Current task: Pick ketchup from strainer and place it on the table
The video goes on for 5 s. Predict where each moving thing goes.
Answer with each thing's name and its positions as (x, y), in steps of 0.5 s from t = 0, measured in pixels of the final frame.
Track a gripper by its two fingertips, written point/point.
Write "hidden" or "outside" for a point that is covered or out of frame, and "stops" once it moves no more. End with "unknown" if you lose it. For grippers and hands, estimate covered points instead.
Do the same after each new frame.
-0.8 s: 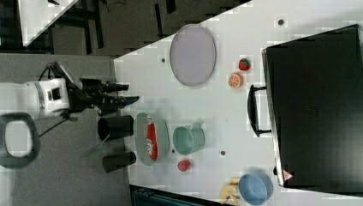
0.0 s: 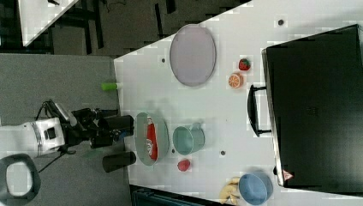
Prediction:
red ketchup bottle: (151, 139) (151, 139) (151, 139) (151, 139) (151, 139) (151, 139) (140, 136) (120, 130) (108, 121) (133, 97) (160, 86)
black two-finger gripper: (118, 112)/(130, 133) (116, 126)/(125, 138) (114, 140)/(120, 143) (129, 143)/(134, 144) (150, 143)/(154, 145) (151, 143)/(156, 145) (141, 141)/(146, 143) (121, 136)/(126, 138) (109, 129)/(114, 131) (133, 105)/(138, 110) (160, 94)/(166, 100)

